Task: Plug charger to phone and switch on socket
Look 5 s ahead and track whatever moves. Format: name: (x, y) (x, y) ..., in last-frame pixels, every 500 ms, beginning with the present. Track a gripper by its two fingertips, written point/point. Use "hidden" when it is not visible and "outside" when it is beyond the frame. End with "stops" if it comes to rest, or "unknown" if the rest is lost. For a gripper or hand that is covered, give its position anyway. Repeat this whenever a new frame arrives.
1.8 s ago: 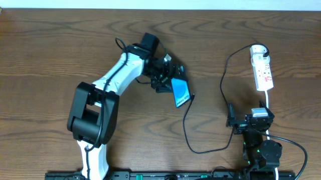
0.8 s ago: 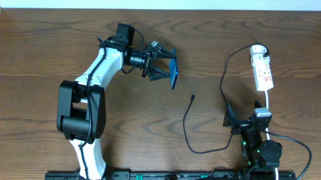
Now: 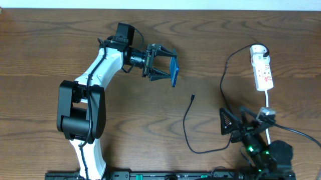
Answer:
robot's left gripper: (172, 74)/(176, 57) (172, 74)/(176, 56) (172, 74)/(176, 56) (172, 74)/(176, 56) (172, 74)/(176, 56) (172, 74)/(176, 56) (172, 74)/(176, 56) (172, 74)/(176, 56) (172, 74)/(176, 56) (172, 74)/(176, 56) (172, 73)/(177, 49)
robot's right gripper: (223, 108)/(242, 107) (222, 95)/(244, 100) (216, 97)/(235, 102) (215, 97)/(235, 102) (213, 100)/(232, 104) (194, 91)/(217, 89) (171, 76)/(194, 72) (168, 73)/(185, 73) (171, 68)/(179, 68) (175, 68)/(176, 68) (179, 65)/(179, 65)

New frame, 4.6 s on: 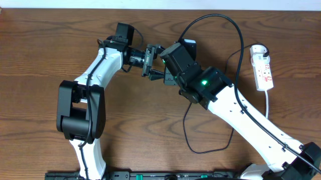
blue-screen Galaxy phone: hidden hidden hidden (175, 60) (174, 60) (173, 60) (173, 59) (172, 59) (170, 58) (165, 63) (160, 67)
robot's left gripper: (172, 74)/(176, 56) (172, 73)/(177, 49) (172, 72)/(176, 48) (173, 66)/(176, 50) (174, 62)/(175, 54) (174, 60)/(175, 56) (174, 58)/(174, 57) (172, 57)/(173, 57) (169, 57)/(170, 56) (159, 65)/(160, 65) (159, 66)/(159, 66)
robot's right gripper: (176, 68)/(176, 68) (179, 62)/(179, 62) (180, 53)/(180, 53) (179, 59)/(179, 59) (178, 60)/(178, 60) (176, 60)/(176, 60) (175, 47)/(181, 70) (212, 63)/(238, 77) (191, 90)/(212, 97) (189, 99)/(200, 103) (190, 98)/(195, 100)

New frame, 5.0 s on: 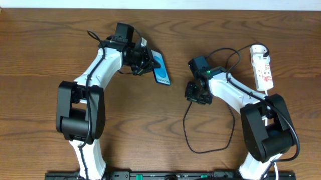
blue-screen Galaxy phone: (160, 67) (161, 67) (169, 55) (184, 30) (184, 29) (185, 26) (185, 30) (179, 26) (179, 27) stops
black charger cable: (220, 104) (220, 104) (218, 101) (213, 95) (208, 91) (204, 87) stops
robot's left gripper: (159, 66)/(159, 66) (159, 66)/(159, 66) (172, 49)/(173, 49) (181, 26)/(181, 26) (183, 25)/(183, 24) (185, 25)/(185, 25) (185, 27)/(185, 27) (178, 24)/(178, 24) (178, 25)/(178, 25) (179, 25)/(178, 25) (182, 26)/(182, 26)
robot's right gripper: (190, 98)/(195, 100) (191, 99)/(194, 100) (191, 95)/(191, 95) (185, 86)/(185, 86) (184, 78)/(184, 78) (181, 73)/(181, 73) (178, 70)/(178, 70) (177, 71)/(177, 71) stops

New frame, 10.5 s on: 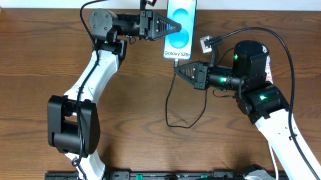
blue-screen Galaxy phone: (180, 28) (180, 28) (180, 27) (179, 27) (179, 26) (178, 25) (179, 28) (179, 33) (175, 35) (169, 49) (170, 63)
black charger cable: (203, 85) (203, 85) (203, 85) (203, 85) (203, 85) (203, 84) (204, 85) (203, 87) (204, 86) (206, 89) (207, 96)
robot's left gripper: (180, 26)/(180, 26) (180, 26)/(180, 26) (180, 25)/(180, 25) (180, 25)/(180, 25) (179, 24)/(179, 24) (179, 23)/(179, 23) (179, 26)/(179, 25) (179, 30)/(179, 30) (179, 34)/(179, 34) (170, 51)/(170, 51) (170, 73)/(171, 73)
robot's right gripper: (176, 69)/(176, 69) (176, 68)/(176, 68) (176, 67)/(176, 67) (176, 67)/(176, 67) (177, 64)/(177, 64) (178, 63)/(178, 63) (177, 58)/(183, 57) (174, 60)/(190, 57) (205, 62)/(223, 72) (209, 70)/(228, 81) (209, 73)/(229, 83)

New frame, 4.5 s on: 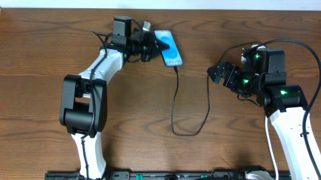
blue-screen Galaxy phone: (169, 48) (170, 62) (171, 76) (171, 83) stops
black charger cable: (206, 89) (207, 96) (208, 103) (209, 106) stops
robot's left gripper: (169, 48)/(169, 48) (171, 73)/(171, 72) (171, 81)/(172, 81) (172, 82)/(172, 82) (167, 83)/(172, 82) (159, 81)/(171, 78) (130, 74)/(151, 73) (103, 50)/(129, 46) stops
robot's right gripper: (209, 70)/(228, 80) (209, 73)/(229, 83) (209, 74)/(229, 83) (207, 75)/(227, 85) (207, 76)/(227, 86) (209, 80)/(230, 90) (210, 83)/(232, 92) (248, 56)/(272, 70) (280, 56)/(299, 73) (280, 63)/(297, 80) (272, 64)/(286, 82)

